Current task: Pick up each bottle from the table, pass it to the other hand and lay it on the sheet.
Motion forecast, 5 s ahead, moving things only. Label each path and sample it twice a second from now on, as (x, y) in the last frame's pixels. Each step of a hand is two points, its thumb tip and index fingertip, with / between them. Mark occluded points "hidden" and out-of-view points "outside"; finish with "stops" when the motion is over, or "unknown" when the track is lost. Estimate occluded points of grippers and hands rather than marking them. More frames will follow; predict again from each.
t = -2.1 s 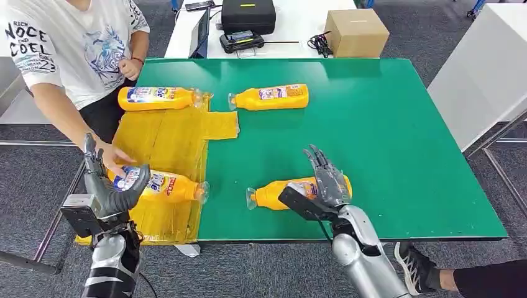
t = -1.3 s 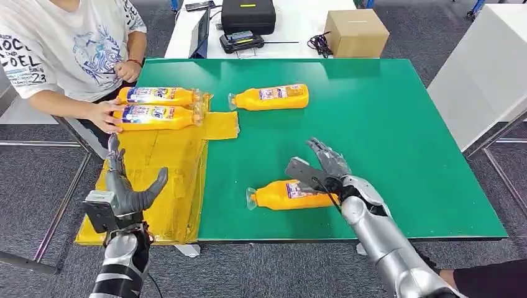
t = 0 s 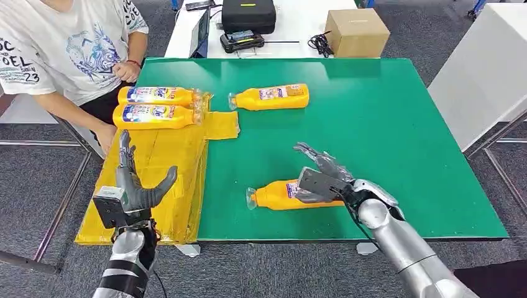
orange detergent bottle: (301, 193) (301, 193) (299, 193) (297, 193) (295, 192) (294, 191) (291, 187) (278, 174) (302, 169) (320, 165) (265, 175)
left robot hand: (174, 167)/(125, 131) (175, 167)/(127, 131) (182, 167)/(136, 130) (187, 167)/(143, 129) (190, 166)/(146, 128) (193, 165)/(150, 127) (193, 165)/(149, 128) (191, 171)/(148, 133) (200, 178)/(165, 137) (211, 186)/(182, 141) (230, 195)/(208, 144)
right robot hand: (296, 196)/(295, 147) (315, 195)/(310, 148) (316, 202)/(308, 157) (312, 206)/(300, 164) (310, 207)/(294, 167) (307, 208)/(289, 170) (303, 203)/(291, 170) (285, 196)/(281, 160) (298, 192)/(313, 161) (306, 190)/(339, 163) (262, 204)/(284, 171)
human hand on the left: (116, 136)/(110, 156) (116, 135)/(110, 156) (116, 136)/(110, 156) (116, 136)/(110, 157) (116, 136)/(110, 157) (116, 137)/(110, 157) (116, 137)/(110, 158) (116, 137)/(110, 158) (117, 136)/(110, 156) (117, 135)/(110, 155) (110, 120)/(106, 136)
human hand on the right: (117, 65)/(114, 72) (116, 65)/(114, 72) (117, 65)/(114, 72) (117, 65)/(115, 72) (117, 65)/(115, 72) (118, 65)/(115, 72) (117, 65)/(114, 72) (117, 65)/(114, 72) (117, 64)/(115, 71) (118, 63)/(115, 70) (117, 55)/(115, 57)

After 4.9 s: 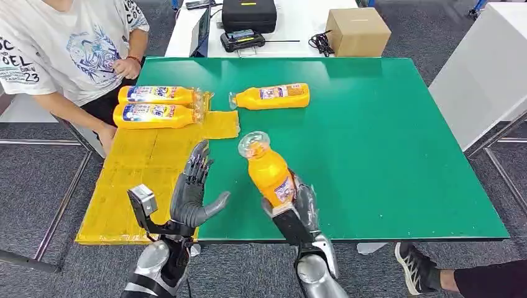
orange detergent bottle: (271, 175) (241, 177) (228, 182) (214, 187) (203, 194) (198, 193) (187, 175) (170, 156) (155, 155) (150, 173) (152, 179)
orange detergent bottle: (271, 97) (271, 97) (271, 97) (271, 97) (271, 97) (271, 97) (271, 97) (271, 97) (272, 100) (285, 138) (292, 187)
left robot hand: (228, 193)/(206, 141) (240, 204)/(216, 156) (237, 209)/(220, 159) (226, 211)/(214, 158) (220, 203)/(205, 159) (215, 198)/(205, 172) (203, 172)/(193, 152) (186, 164)/(173, 133) (173, 172)/(172, 138) (168, 191)/(177, 160) (171, 196)/(177, 165)
right robot hand: (265, 203)/(290, 170) (247, 210)/(260, 171) (233, 213)/(247, 174) (218, 215)/(234, 181) (207, 221)/(221, 185) (203, 221)/(218, 185) (203, 221)/(223, 168) (254, 205)/(265, 140) (268, 193)/(291, 122) (245, 189)/(293, 120) (238, 189)/(288, 122)
human hand on the left: (117, 134)/(110, 154) (84, 64)/(92, 65) (118, 37)/(133, 37) (152, 35)/(168, 40) (157, 36)/(173, 42) (159, 39)/(166, 46) (131, 35)/(139, 42) (121, 36)/(129, 43) (117, 50)/(125, 55) (121, 75)/(128, 81) (124, 84)/(130, 88)
human hand on the right: (116, 61)/(114, 67) (120, 29)/(120, 13) (131, 21)/(134, 3) (137, 24)/(142, 2) (136, 26)/(139, 4) (136, 26)/(138, 8) (143, 28)/(147, 14) (183, 57)/(197, 49) (220, 94)/(233, 94) (234, 145)/(244, 148) (233, 196)/(246, 196)

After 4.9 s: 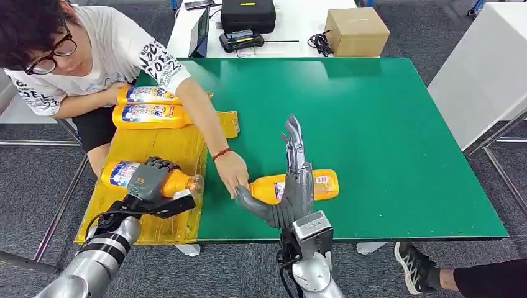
orange detergent bottle: (152, 179) (154, 179) (158, 179) (158, 179) (157, 172) (155, 159) (152, 146) (154, 134) stops
left robot hand: (169, 196)/(176, 166) (175, 197)/(180, 160) (183, 199)/(185, 158) (182, 184)/(175, 147) (177, 173)/(160, 137) (175, 171)/(150, 135) (173, 169)/(140, 132) (185, 170)/(149, 130) (193, 171)/(158, 127) (197, 168)/(162, 125) (202, 174)/(174, 131)
right robot hand: (239, 189)/(290, 121) (235, 191)/(282, 124) (230, 195)/(272, 129) (223, 198)/(262, 134) (237, 203)/(265, 144) (265, 212)/(278, 157) (292, 220)/(291, 170) (300, 219)/(293, 173) (296, 215)/(288, 171) (296, 212)/(285, 177) (298, 207)/(297, 174)
human hand on the left: (124, 84)/(130, 87) (125, 86)/(130, 90) (127, 87)/(132, 92) (128, 87)/(132, 92) (126, 94)/(128, 100) (123, 106)/(123, 115) (121, 119)/(117, 129) (124, 119)/(120, 130) (113, 138)/(109, 154) stops
human hand on the right: (233, 196)/(245, 195) (234, 195)/(248, 197) (234, 196)/(248, 199) (227, 181)/(238, 184) (204, 149)/(211, 153) (173, 113)/(178, 120) (142, 78)/(145, 87) (129, 63)/(131, 73) stops

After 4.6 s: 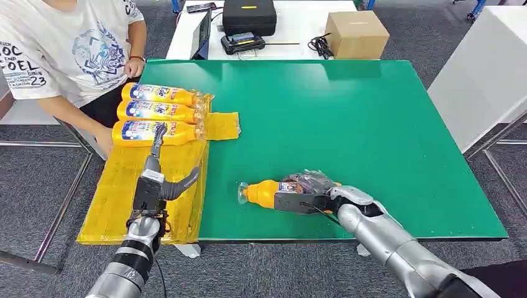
orange detergent bottle: (292, 195) (297, 185) (302, 175) (291, 172) (255, 179) (228, 186) (215, 191) (215, 191) (205, 181) (174, 154) (162, 140)
left robot hand: (198, 168)/(163, 124) (203, 176)/(176, 132) (208, 184)/(190, 140) (216, 191)/(204, 146) (229, 196)/(221, 149) (234, 199)/(228, 152) (227, 198)/(222, 155) (229, 198)/(223, 161) (223, 185)/(213, 155) (196, 155)/(173, 129) (177, 154)/(163, 116)
right robot hand: (296, 212)/(284, 179) (299, 206)/(300, 173) (301, 200)/(315, 167) (289, 200)/(310, 165) (257, 207)/(273, 170) (232, 213)/(245, 175) (218, 220)/(231, 182) (217, 222)/(231, 181) (220, 214)/(240, 168) (247, 197)/(268, 138) (282, 199)/(293, 123)
human hand on the right: (128, 66)/(130, 76) (127, 66)/(129, 75) (126, 65)/(129, 74) (126, 65)/(128, 74) (125, 65)/(128, 74) (125, 65)/(128, 74) (125, 65)/(128, 74) (125, 65)/(128, 75) (128, 58)/(133, 64) (174, 45)/(181, 34) (181, 53)/(189, 46)

